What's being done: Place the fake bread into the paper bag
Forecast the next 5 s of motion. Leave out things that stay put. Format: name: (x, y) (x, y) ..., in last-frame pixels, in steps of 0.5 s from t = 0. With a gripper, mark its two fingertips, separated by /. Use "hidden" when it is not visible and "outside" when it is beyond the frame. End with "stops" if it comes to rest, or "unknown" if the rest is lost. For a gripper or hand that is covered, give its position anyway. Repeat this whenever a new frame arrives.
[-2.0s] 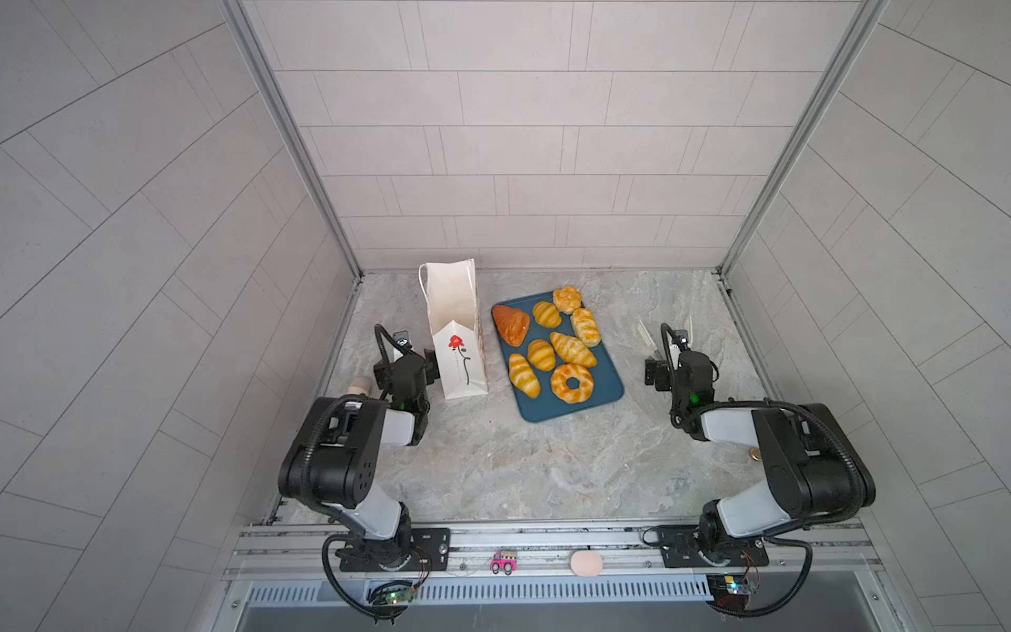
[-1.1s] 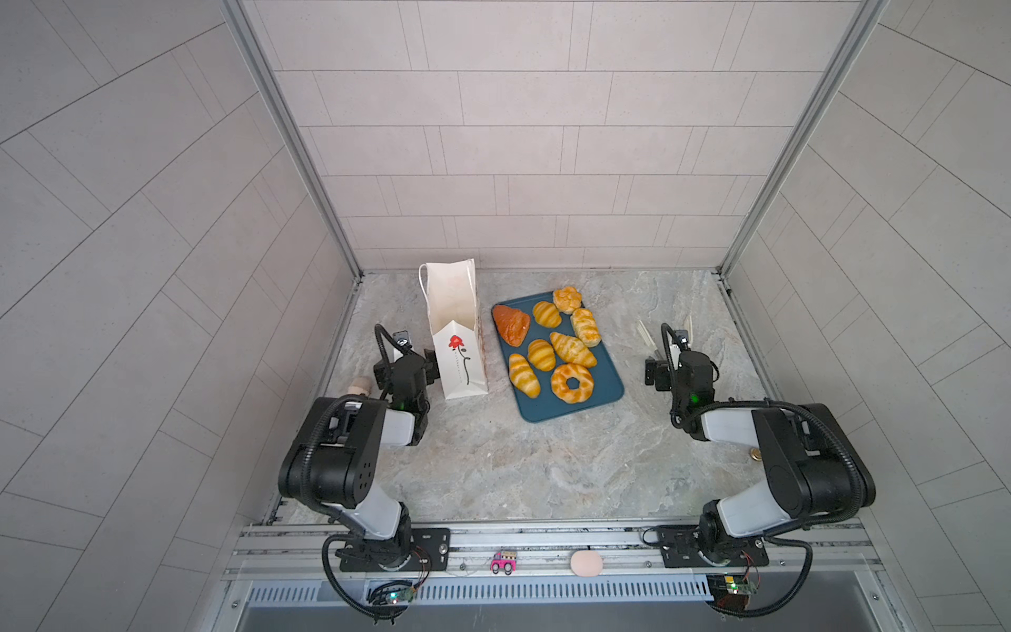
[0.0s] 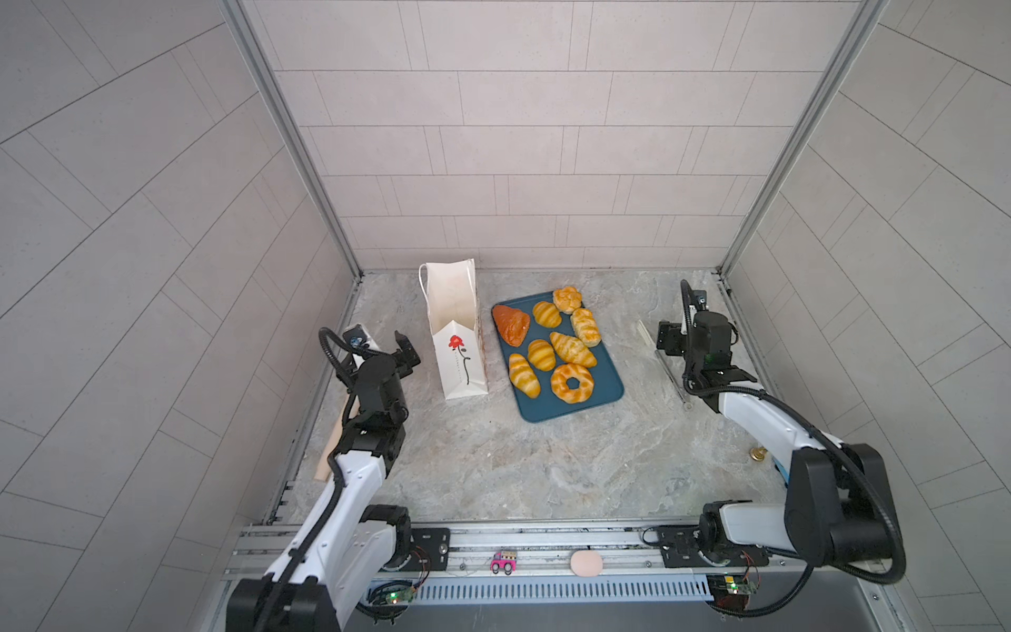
tongs with white slotted tips: (671, 354) (671, 354) (671, 354) (671, 354) (671, 354) (671, 354) (671, 354) (671, 354) (671, 354) (674, 349) (682, 332)
left gripper: (351, 346)/(398, 332) (344, 363)/(395, 346) (372, 341)/(422, 327) (417, 300)/(455, 295) (423, 305)/(447, 305) (433, 305)/(441, 305) (433, 296)/(439, 296) (437, 292)/(442, 292) (419, 286)/(439, 287) (399, 288)/(440, 291) (438, 301)/(477, 303)
right gripper: (662, 332)/(705, 332) (659, 349)/(701, 349) (659, 360)/(700, 360) (662, 363)/(700, 363) (663, 365)/(700, 365) (663, 365)/(700, 365) (668, 369)/(701, 367) (671, 373)/(698, 372) (671, 376)/(694, 373) (673, 371)/(693, 368) (681, 354)/(697, 351)

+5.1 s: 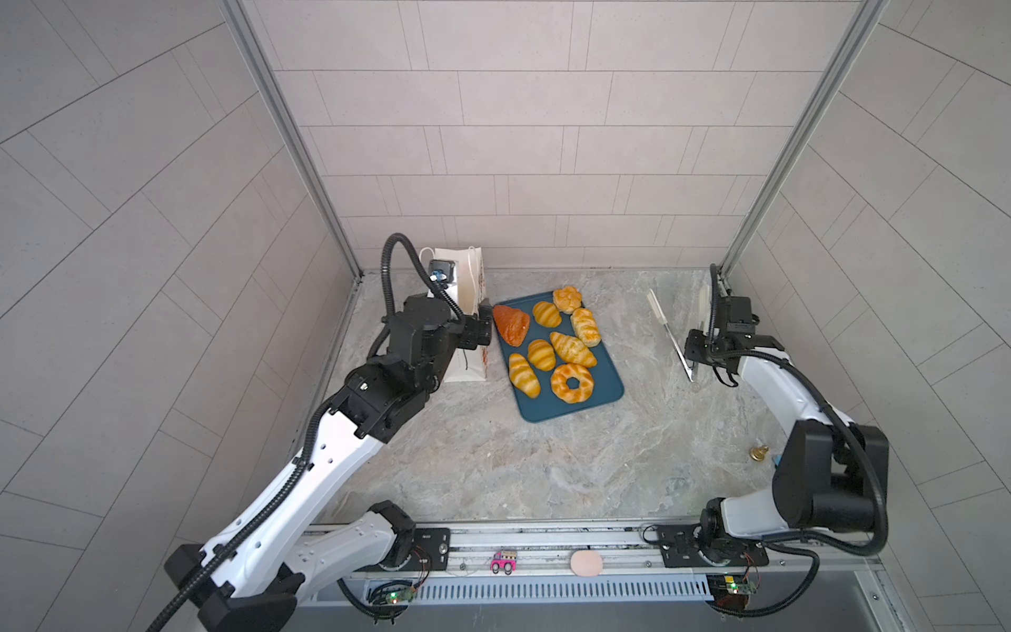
tongs with white slotted tips: (684, 329) (649, 294) (619, 275) (607, 265) (601, 255) (599, 249) (599, 238) (601, 227) (611, 232) (619, 233) (624, 234)
left gripper: (445, 303)/(485, 305) (550, 300)/(572, 300) (584, 272)/(596, 280) (601, 260)/(609, 265) (604, 250)/(611, 255) (602, 244)/(606, 247) (602, 233)/(605, 236) (603, 221)/(606, 224) (611, 222)/(614, 225) (619, 224)/(622, 227) (624, 225)/(627, 228)
right gripper: (682, 351)/(698, 348) (651, 321)/(660, 314) (619, 302)/(627, 295) (607, 292)/(614, 286) (602, 282)/(608, 275) (600, 276)/(605, 270) (601, 266)/(605, 260) (602, 258)/(608, 248) (608, 260)/(616, 251) (632, 265)/(637, 256) (631, 262)/(636, 255)

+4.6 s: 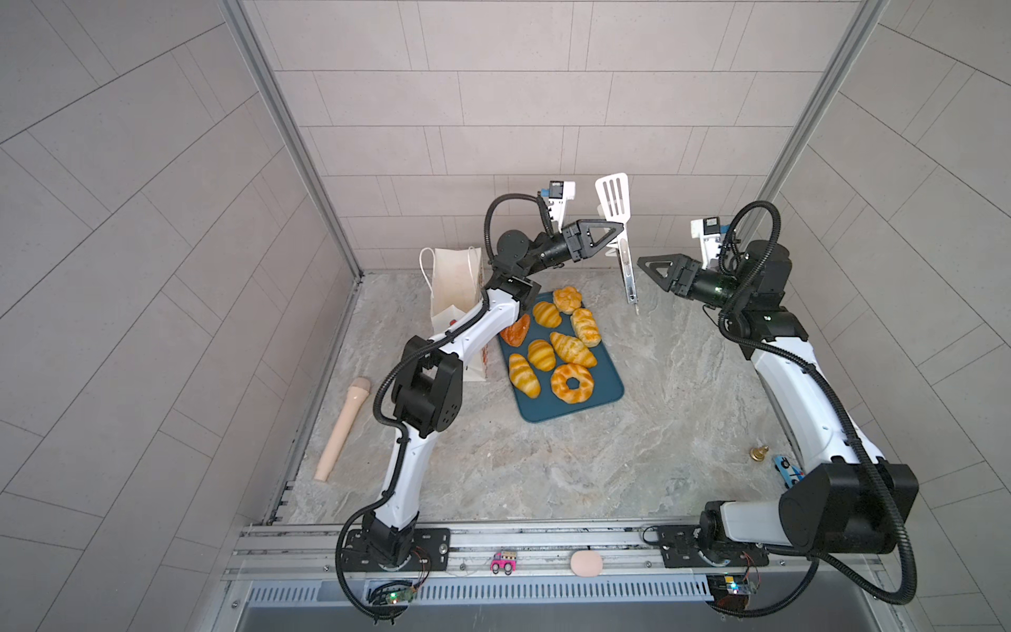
tongs with white slotted tips: (621, 234) (625, 234) (629, 235) (633, 235) (635, 234) (636, 233) (640, 239) (644, 246) (654, 257) (663, 276) (646, 306)
left gripper: (621, 224)/(624, 228) (625, 225)/(628, 228) (629, 225)/(632, 229) (633, 226)/(637, 229) (634, 225)/(637, 228) (635, 223)/(638, 226) (638, 228)/(642, 232) (642, 235)/(646, 239) (634, 239)/(640, 245) (613, 242)/(620, 249) (592, 250)/(604, 256)
right gripper: (637, 265)/(641, 258) (630, 261)/(635, 254) (623, 257)/(629, 250) (616, 253)/(622, 246) (617, 252)/(623, 245) (617, 251)/(624, 244) (621, 257)/(628, 249) (626, 264)/(632, 256) (637, 274)/(644, 266) (645, 294)/(656, 285) (634, 320)/(649, 310)

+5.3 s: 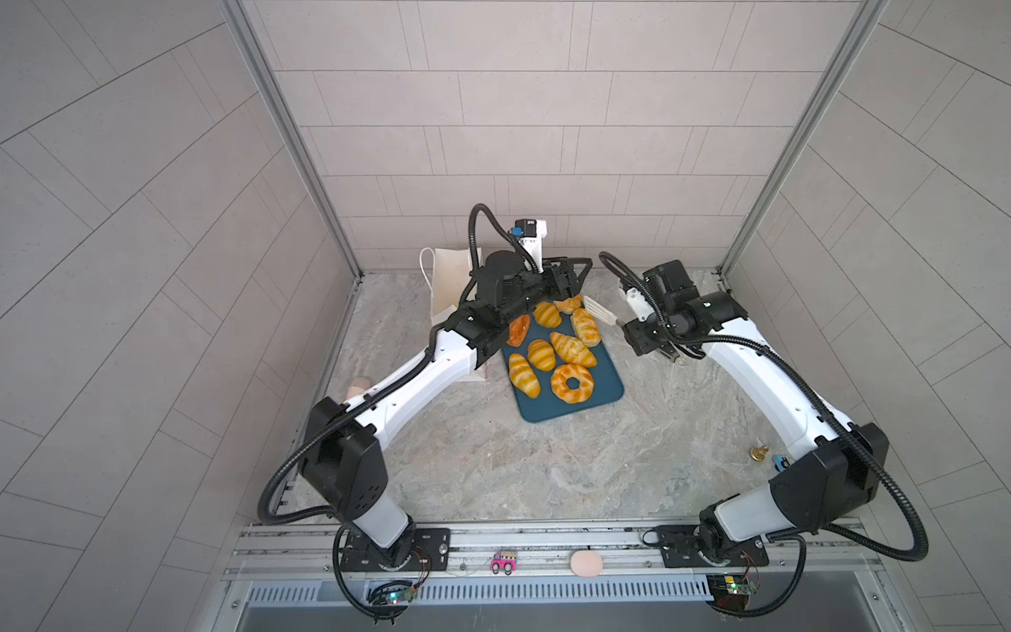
tongs with white slotted tips: (630, 325) (622, 355) (610, 379) (603, 386) (599, 385) (595, 384) (594, 385) (596, 388) (602, 382) (593, 352) (569, 300)
ring-shaped fake bread: (572, 384) (572, 384) (570, 383) (566, 380) (564, 380) (564, 381) (564, 381) (568, 383) (569, 375) (554, 336) (528, 275)
left gripper: (575, 258)/(592, 262) (507, 286)/(537, 283) (433, 295)/(475, 290) (389, 310)/(435, 304) (379, 318)/(425, 310) (372, 323)/(420, 315) (363, 326)/(414, 317) (359, 328)/(410, 318) (359, 329)/(409, 319) (361, 326)/(408, 316) (366, 324)/(406, 316)
right gripper: (626, 337)/(641, 324) (619, 368)/(635, 354) (610, 391)/(624, 377) (606, 396)/(619, 384) (601, 394)/(614, 384) (598, 393)/(609, 384) (597, 393)/(607, 385) (598, 396)/(608, 388) (601, 389)/(612, 380) (593, 361)/(604, 352) (569, 314)/(580, 307)

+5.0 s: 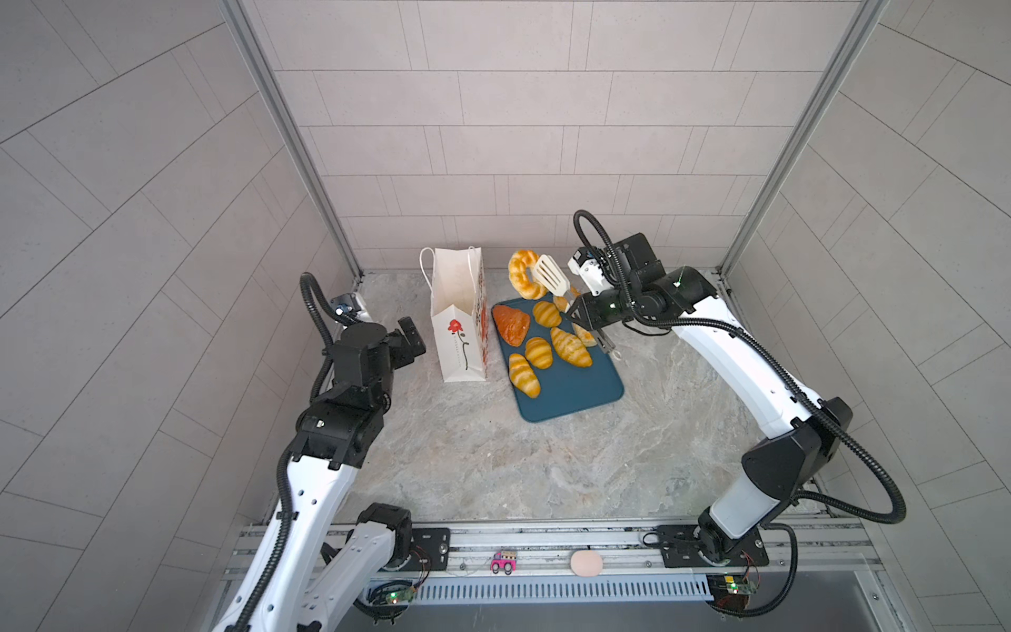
tongs with white slotted tips: (569, 300) (533, 261) (501, 254) (494, 256) (498, 251) (484, 265) (487, 275) (488, 275) (487, 275) (490, 275) (480, 284)
ring-shaped fake bread: (528, 275) (490, 234) (458, 226) (449, 228) (447, 226) (428, 244) (435, 259) stops
right gripper: (569, 314)/(580, 307) (529, 279)/(541, 271) (496, 270)/(509, 262) (490, 272)/(502, 264) (494, 267)/(507, 259) (481, 282)/(495, 272) (487, 291)/(501, 281) (488, 291)/(502, 281) (485, 291)/(499, 281) (488, 292)/(504, 281) (480, 300)/(496, 291)

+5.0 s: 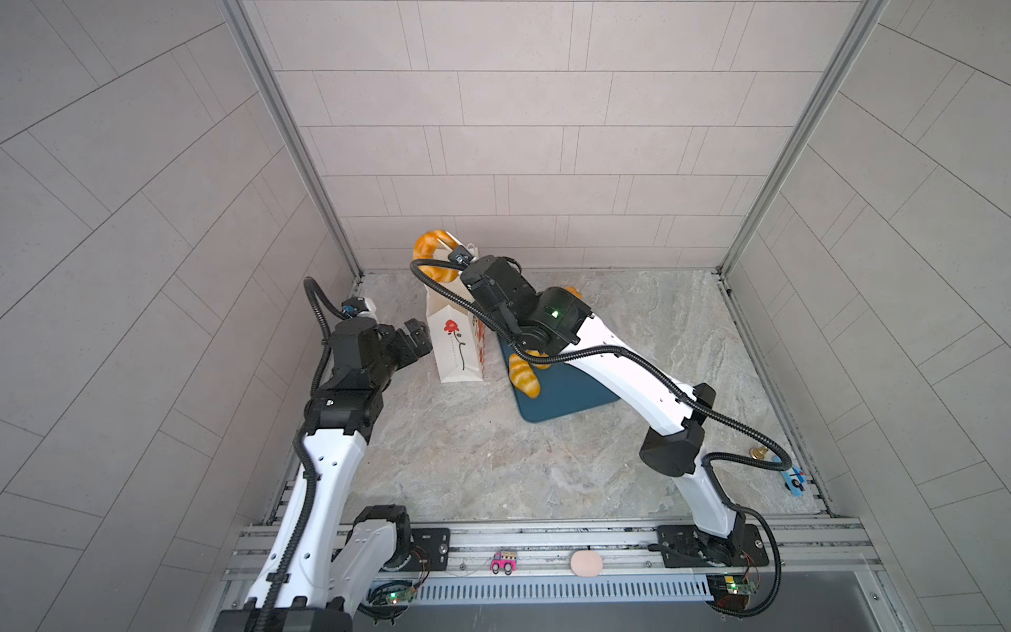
tongs with white slotted tips: (480, 284) (482, 284) (485, 290) (483, 300) (487, 301) (494, 304) (507, 314) (540, 351) (547, 390) (550, 404) (548, 403)
ring-shaped fake bread: (439, 256) (449, 258) (455, 265) (455, 279) (458, 297) hidden hidden hidden hidden hidden hidden
left gripper: (381, 322)/(415, 319) (390, 303)/(422, 297) (401, 296)/(432, 291) (401, 303)/(430, 300) (399, 306)/(427, 303) (397, 309)/(426, 305) (394, 312)/(424, 307) (392, 314)/(422, 310) stops
right gripper: (480, 300)/(496, 291) (480, 300)/(496, 291) (483, 305)/(499, 296) (482, 314)/(498, 304) (481, 317)/(504, 305) (489, 321)/(513, 307) (501, 332)/(526, 318) (532, 371)/(558, 359) (539, 408)/(562, 395) (542, 417)/(564, 406) (542, 416)/(561, 404)

